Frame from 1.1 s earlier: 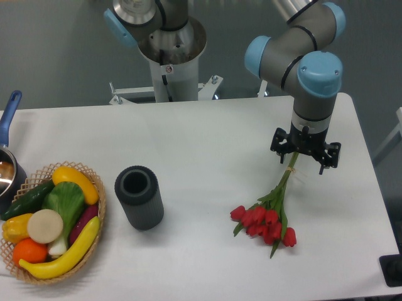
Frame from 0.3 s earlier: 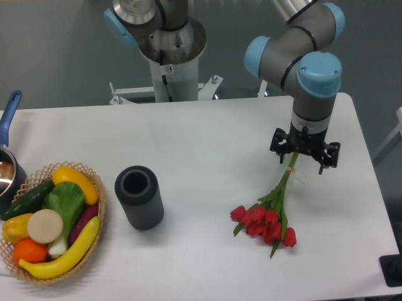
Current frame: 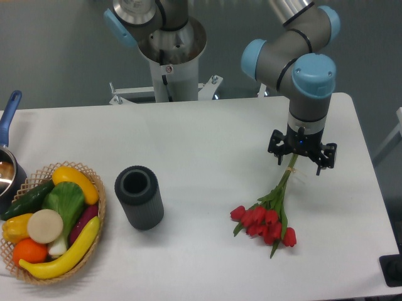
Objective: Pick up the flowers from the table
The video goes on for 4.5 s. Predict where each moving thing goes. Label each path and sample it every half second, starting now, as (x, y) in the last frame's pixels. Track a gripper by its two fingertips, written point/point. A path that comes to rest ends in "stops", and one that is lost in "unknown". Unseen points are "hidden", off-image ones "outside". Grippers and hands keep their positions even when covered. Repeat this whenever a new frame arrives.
bunch of red tulips: (269, 212) (269, 212) (269, 212) (268, 212) (268, 212) (267, 213) (279, 212) (292, 212) (312, 210) (320, 207)
gripper: (317, 171)/(282, 162) (311, 175)/(277, 165) (309, 179)/(277, 169) (305, 182)/(273, 172) (293, 185)/(270, 176) (285, 184)/(277, 181) (283, 183)/(283, 182) (299, 179)/(297, 178) (321, 174)/(319, 174) (328, 169)/(327, 169)

